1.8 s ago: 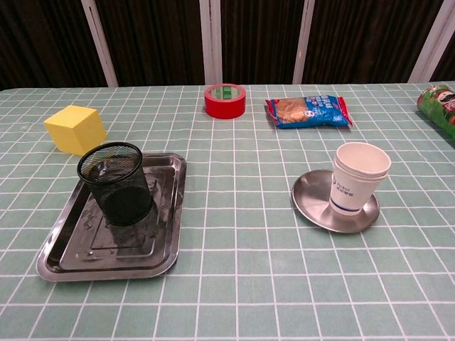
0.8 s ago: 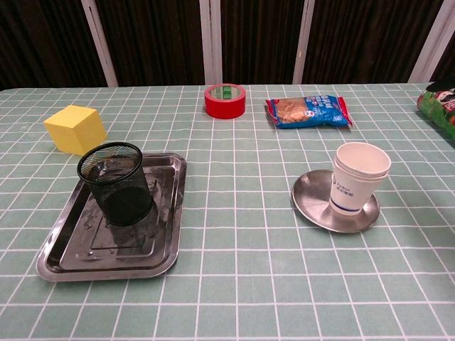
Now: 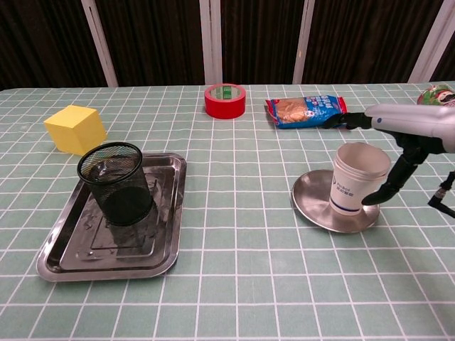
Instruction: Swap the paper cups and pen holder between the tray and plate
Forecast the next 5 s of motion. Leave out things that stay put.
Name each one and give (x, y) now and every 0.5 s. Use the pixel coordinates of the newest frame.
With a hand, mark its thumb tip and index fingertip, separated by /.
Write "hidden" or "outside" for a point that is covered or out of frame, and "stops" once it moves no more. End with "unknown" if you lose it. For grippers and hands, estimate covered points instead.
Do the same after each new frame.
stacked white paper cups: (358, 178) (356, 177) (343, 170) (301, 149) (254, 141) (245, 152) stops
left robot hand: outside outside outside outside outside outside outside outside (69, 178)/(114, 114) (99, 190)/(136, 135) (101, 192)/(135, 144)
right robot hand: (363, 202)/(323, 126) (360, 197)/(327, 140) (344, 176)/(322, 139) (301, 154)/(283, 116) (254, 144)/(239, 109) (255, 158)/(233, 108) (267, 163)/(236, 89) outside outside outside outside

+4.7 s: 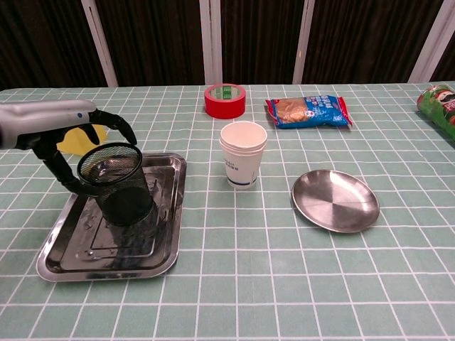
stacked white paper cups: (243, 154) (243, 154) (243, 154) (243, 154) (243, 154) (243, 154) (243, 154) (243, 154) (243, 154) (239, 148) (209, 133)
black mesh pen holder: (117, 183) (117, 183) (159, 159) (236, 192) (257, 217) (249, 221) (246, 222) stops
left robot hand: (102, 193)/(135, 143) (100, 190)/(135, 144) (135, 166)/(177, 111) (217, 199)/(259, 144) (241, 226)/(282, 172) (231, 214)/(274, 157) (249, 198)/(289, 139) (240, 148)/(271, 86) (246, 160)/(271, 104) (256, 158)/(270, 128) (232, 136)/(239, 122)

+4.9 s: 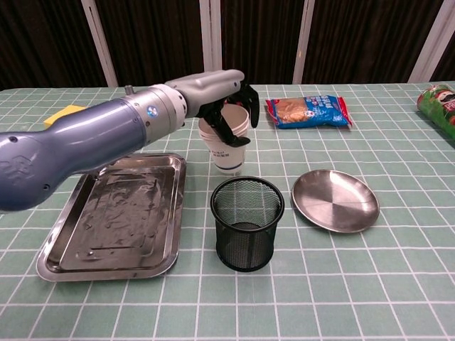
stacked white paper cups: (225, 138) (141, 115) (112, 166) (114, 174) stops
black mesh pen holder: (246, 222) (246, 222) (246, 222) (246, 222) (246, 222) (246, 222) (246, 222) (246, 222) (246, 219) (296, 177) (359, 168)
left robot hand: (249, 141)/(255, 126) (165, 117)/(175, 103) (132, 170)/(144, 153) (127, 172)/(160, 126) outside outside outside outside outside outside outside
right robot hand: outside outside outside outside (454, 185)/(431, 109) (371, 236)/(311, 145) (269, 270)/(192, 174) (247, 258)/(180, 174) (252, 245)/(203, 184) (302, 197)/(264, 153) (365, 180)/(327, 143)

